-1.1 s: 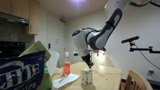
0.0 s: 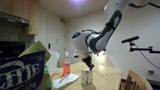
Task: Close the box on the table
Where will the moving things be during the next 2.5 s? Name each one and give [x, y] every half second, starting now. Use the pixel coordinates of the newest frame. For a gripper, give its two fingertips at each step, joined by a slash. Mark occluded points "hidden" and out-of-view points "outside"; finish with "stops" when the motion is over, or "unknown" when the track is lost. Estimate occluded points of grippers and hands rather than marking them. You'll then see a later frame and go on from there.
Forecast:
gripper: [91, 69]/[91, 69] [91, 69]/[91, 69] [89, 68]/[89, 68] [87, 67]/[87, 67] [88, 69]/[88, 69] [90, 71]/[90, 71]

